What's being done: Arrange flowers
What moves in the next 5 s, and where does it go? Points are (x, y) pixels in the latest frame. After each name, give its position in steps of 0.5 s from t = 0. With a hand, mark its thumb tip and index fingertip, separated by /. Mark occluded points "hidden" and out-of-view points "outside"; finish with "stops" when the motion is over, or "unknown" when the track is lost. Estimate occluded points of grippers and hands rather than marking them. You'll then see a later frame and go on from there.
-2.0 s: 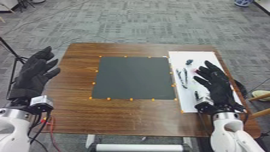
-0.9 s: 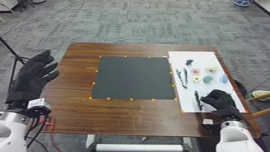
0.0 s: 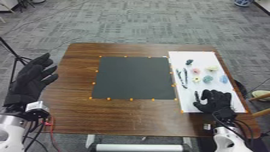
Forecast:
left hand: (40, 67)/(48, 54) (39, 66)/(47, 54) (39, 66)/(47, 54) (38, 66)/(47, 54) (38, 66)/(47, 54) (37, 64)/(45, 53) (32, 56)/(43, 44) (38, 41)/(50, 30) (51, 45)/(62, 35) (61, 44)/(73, 35) (66, 43)/(78, 34)
right hand: (194, 104)/(203, 98) (200, 101)/(209, 96) (197, 103)/(205, 98) (195, 106)/(202, 100) (193, 105)/(197, 98) (190, 99)/(193, 93) (172, 81)/(175, 76) (130, 76)/(133, 70) (108, 82)/(111, 76) (103, 87)/(107, 81) (103, 89)/(107, 83)

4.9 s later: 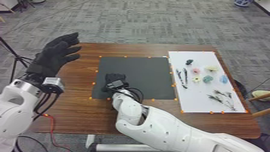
left hand: (66, 43)/(78, 34) (69, 42)/(80, 34) (71, 42)/(83, 33) (69, 43)/(81, 34) (60, 46)/(72, 37) (57, 48)/(69, 38) (56, 48)/(68, 38) (55, 49)/(67, 39) (54, 49)/(66, 39) (51, 49)/(63, 38) (43, 55)/(55, 44)
right hand: (103, 90)/(107, 83) (103, 89)/(107, 82) (103, 88)/(108, 82) (101, 88)/(106, 82) (97, 91)/(98, 85) (97, 100)/(95, 94) (99, 104)/(97, 98) (101, 104)/(100, 97) (104, 102)/(103, 95) (96, 90)/(95, 80) (194, 73)/(200, 70)

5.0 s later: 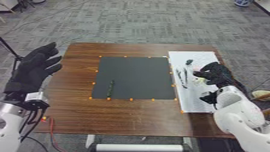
three-branched leafy sprig: hidden (223, 99) (223, 99) (224, 98) (224, 98) (224, 98) (223, 96) (208, 91) (173, 88) (138, 84) (131, 87)
left hand: (43, 55)/(55, 44) (45, 55)/(57, 45) (45, 56)/(57, 46) (45, 56)/(57, 46) (43, 56)/(55, 46) (43, 56)/(55, 45) (43, 56)/(54, 45) (43, 54)/(54, 43) (43, 51)/(54, 40) (43, 48)/(54, 37) (49, 45)/(61, 34)
right hand: (194, 73)/(200, 70) (221, 92)/(232, 89) (228, 104)/(235, 100) (226, 100)/(232, 95) (233, 98)/(240, 94) (228, 101)/(237, 97) (225, 100)/(233, 97) (211, 95)/(216, 91) (176, 90)/(181, 85) (141, 84)/(146, 79) (134, 87)/(138, 82)

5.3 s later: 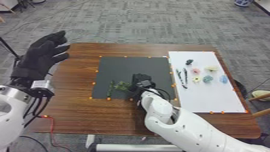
three-branched leafy sprig: (127, 88) (125, 87) (124, 88) (124, 88) (124, 88) (124, 88) (124, 88) hidden hidden hidden (132, 87)
left hand: (52, 43)/(65, 33) (58, 41)/(71, 31) (56, 41)/(69, 31) (55, 43)/(67, 32) (55, 44)/(68, 33) (56, 44)/(69, 33) (56, 44)/(69, 33) (56, 44)/(69, 33) (56, 44)/(68, 33) (56, 44)/(68, 33) (53, 46)/(65, 35)
right hand: (130, 89)/(133, 83) (126, 85)/(131, 81) (126, 81)/(130, 77) (131, 74)/(128, 73) (123, 89)/(118, 88) (119, 91)/(117, 86) (117, 91)/(117, 84) (120, 87)/(120, 81) (121, 84)/(122, 78) (121, 82)/(123, 76) (132, 61)/(135, 55)

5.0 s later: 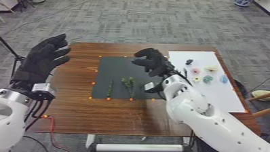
V-shaped green stem: (183, 78) (183, 78) (183, 78) (183, 78) (183, 78) (182, 78) (168, 82) (156, 85) (153, 86) stops
left hand: (53, 46)/(65, 35) (49, 50)/(62, 40) (47, 51)/(59, 40) (42, 52)/(55, 41) (36, 54)/(49, 43) (35, 56)/(48, 45) stops
right hand: (132, 61)/(135, 55) (203, 73)/(213, 70) (191, 81)/(202, 76) (181, 85)/(193, 78) (178, 82)/(186, 75) (177, 81)/(179, 74) (164, 85)/(166, 78) (153, 88)/(155, 80) stops

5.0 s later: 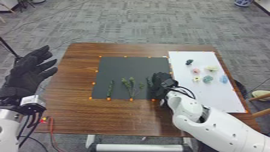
small yellow flower: (196, 79) (196, 79) (196, 79) (196, 79) (196, 79) (195, 80) hidden (166, 71) (168, 71) hidden hidden
left hand: (35, 57)/(48, 47) (35, 57)/(48, 47) (35, 57)/(48, 47) (35, 58)/(48, 47) (35, 58)/(48, 47) (35, 58)/(47, 48) (34, 59)/(46, 48) (36, 57)/(49, 46) (39, 56)/(51, 46) (40, 56)/(53, 46) (42, 57)/(54, 46)
right hand: (151, 89)/(153, 81) (150, 90)/(152, 82) (155, 84)/(162, 77) (168, 78)/(177, 71) (196, 80)/(198, 70) (191, 85)/(192, 76) (189, 80)/(190, 72) (172, 77)/(170, 68) (165, 76)/(162, 65) (166, 75)/(165, 64) (166, 73)/(165, 65)

